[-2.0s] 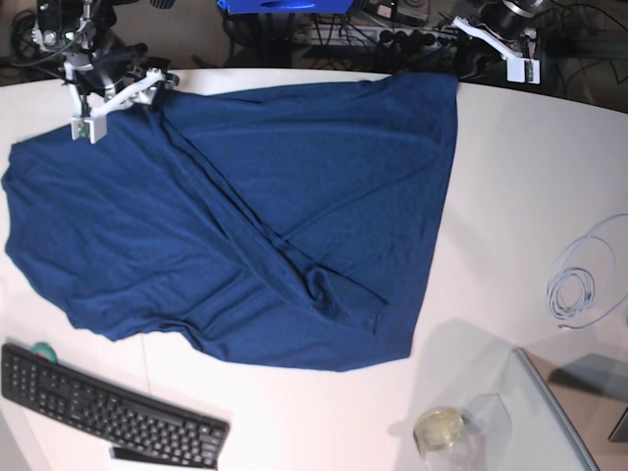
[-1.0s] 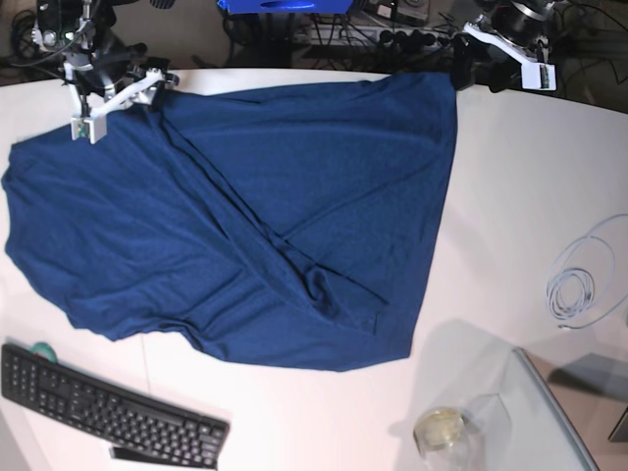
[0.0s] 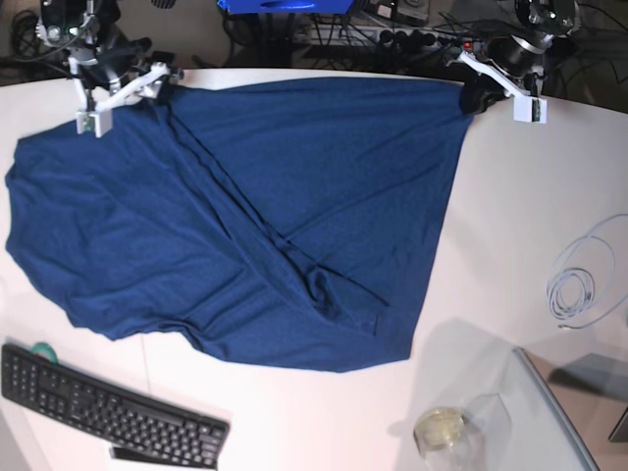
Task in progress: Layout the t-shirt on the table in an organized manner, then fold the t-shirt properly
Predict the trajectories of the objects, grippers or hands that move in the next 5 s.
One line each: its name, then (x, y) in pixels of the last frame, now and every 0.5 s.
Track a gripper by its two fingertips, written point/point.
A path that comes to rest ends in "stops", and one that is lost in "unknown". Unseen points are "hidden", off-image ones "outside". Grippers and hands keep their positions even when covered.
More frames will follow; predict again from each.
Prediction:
robot's left gripper: (465, 110)/(464, 110) (464, 118)/(463, 118) (465, 117)/(464, 117) (465, 117)/(464, 117) (465, 112)/(464, 112) (466, 113)/(465, 113) (466, 113)/(465, 113) (467, 109)/(466, 109) (466, 106)/(464, 106) (465, 123)/(463, 123) (473, 157)/(471, 157)
robot's right gripper: (160, 108)/(129, 101) (168, 103)/(156, 101) (165, 98)/(161, 98) (175, 102)/(153, 97) (164, 102)/(163, 102) (167, 114)/(157, 113) (179, 105)/(149, 99) (153, 110)/(125, 101) (150, 105)/(149, 104) (155, 120)/(154, 120) (137, 152)/(135, 152)

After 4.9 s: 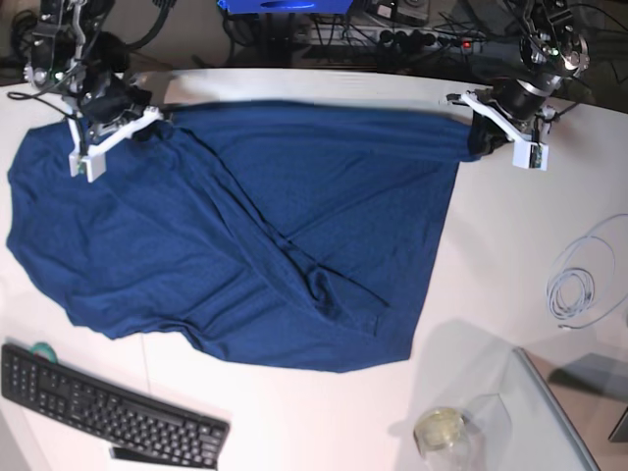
robot's left gripper: (474, 152)/(472, 151) (466, 165)/(464, 164) (475, 181)/(473, 181) (536, 182)/(485, 194) (503, 122)/(456, 128) (486, 160)/(442, 171) (500, 156)/(452, 164) (474, 159)/(448, 166) (472, 162)/(471, 162) (492, 159)/(459, 166) (478, 175)/(464, 180)
robot's right gripper: (140, 143)/(138, 143) (144, 167)/(142, 166) (117, 192)/(88, 180) (16, 165)/outside (25, 143)/(3, 121) (36, 149)/(13, 129) (44, 142)/(22, 123) stops

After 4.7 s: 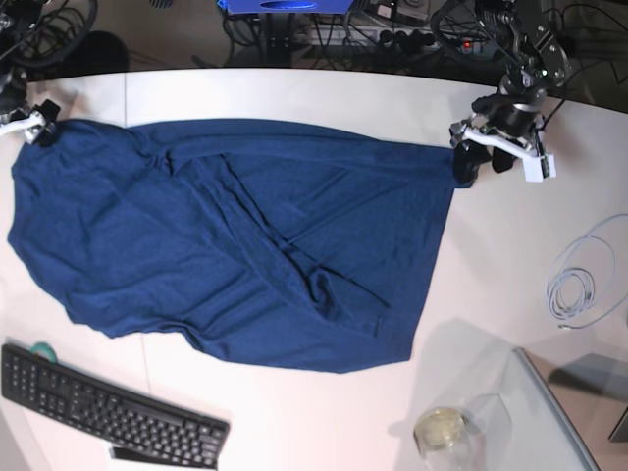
blue t-shirt: (239, 234) (239, 234) (243, 230) (246, 227) (248, 224) (248, 224) (248, 224) (248, 223) (247, 220) stops
robot's left gripper: (491, 172)/(460, 181) (479, 178)/(479, 178) (494, 145)/(493, 145) (492, 126)/(491, 126) (492, 127)/(491, 127) (492, 128)/(492, 128) (492, 126)/(491, 127) (492, 126)/(491, 126) (502, 131)/(501, 131) (506, 137)/(505, 137) (505, 128)/(505, 128)
robot's right gripper: (44, 147)/(22, 128) (44, 148)/(21, 129) (44, 148)/(21, 129) (43, 148)/(22, 128) (46, 157)/(27, 136) (57, 149)/(44, 135) (56, 138)/(39, 124) (55, 126)/(51, 124) (38, 133)/(37, 132) (30, 144)/(29, 143) (46, 118)/(45, 117)

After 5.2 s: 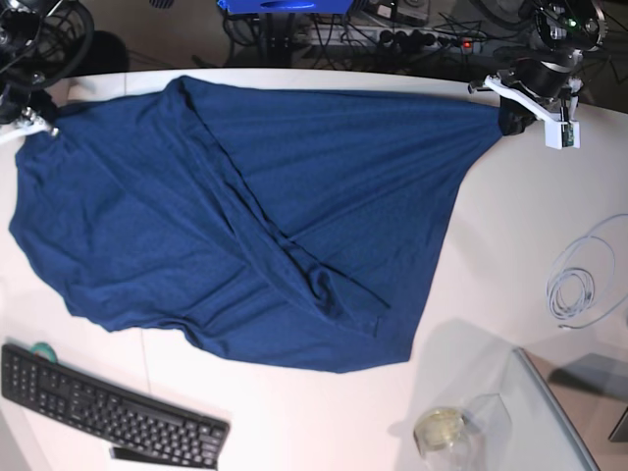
blue t-shirt: (246, 215) (245, 225) (243, 231) (240, 236) (239, 239) (239, 241) stops
robot's left gripper: (506, 129)/(505, 129) (505, 172)/(504, 172) (508, 214)/(508, 214) (486, 241)/(485, 242) (471, 251)/(471, 251) (476, 255)/(475, 255) (475, 260)/(475, 261) (534, 251)/(504, 271) (601, 134)/(570, 146) (603, 123)/(573, 137) (603, 122)/(573, 136)
robot's right gripper: (45, 126)/(44, 125) (42, 161)/(41, 160) (54, 189)/(54, 189) (45, 199)/(45, 198) (41, 204)/(41, 203) (36, 208)/(36, 207) (33, 207)/(29, 201) (78, 217)/(60, 203) (149, 172)/(128, 159) (156, 170)/(127, 151) (173, 164)/(166, 161)

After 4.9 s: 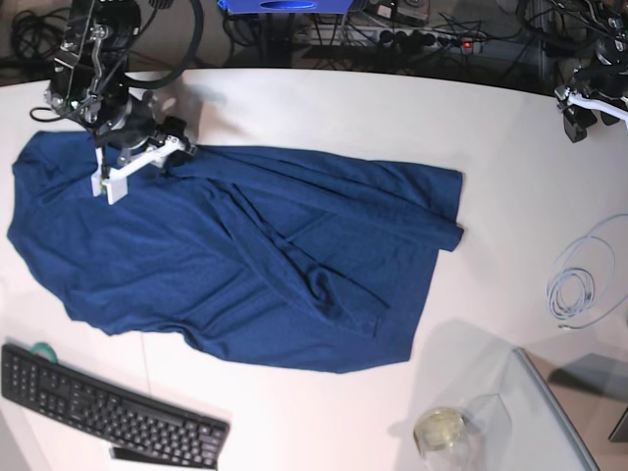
robot's left gripper: (603, 122)/(573, 136) (602, 122)/(573, 136) (602, 122)/(572, 136) (602, 122)/(573, 136) (594, 113)/(566, 127) (594, 113)/(566, 128) (594, 113)/(566, 127) (594, 113)/(566, 127) (594, 109)/(566, 123) stops
robot's right gripper: (178, 166)/(163, 159) (166, 178)/(165, 178) (174, 173)/(146, 160) (161, 176)/(145, 168) (162, 180)/(133, 163) (157, 179)/(130, 163) (168, 173)/(141, 162) (148, 198)/(146, 198) (140, 244)/(139, 243) (138, 270)/(136, 270) (126, 278)/(125, 277)

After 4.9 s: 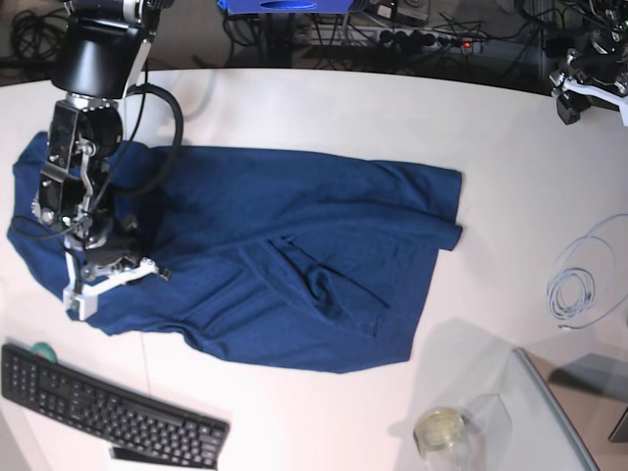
blue t-shirt: (237, 245) (237, 245) (237, 245) (237, 245) (237, 245) (237, 245) (237, 245) (239, 238) (244, 218) (249, 199) (251, 191)
robot's left gripper: (594, 105)/(566, 119) (593, 105)/(564, 119) (552, 128)/(520, 137) (543, 134)/(513, 146) (537, 126)/(508, 138) (490, 166)/(463, 177) (449, 193)/(423, 203) (448, 191)/(446, 191) (464, 159)/(463, 159) (465, 130)/(464, 130) (466, 126)/(463, 126)
robot's right gripper: (132, 283)/(131, 282) (125, 287)/(100, 271) (13, 181)/(3, 157) (25, 156)/(19, 135) (31, 160)/(28, 138) (29, 165)/(26, 143) (30, 164)/(27, 143) (32, 158)/(32, 156) (16, 136)/(16, 135) (20, 115)/(20, 114) (21, 124)/(16, 106)

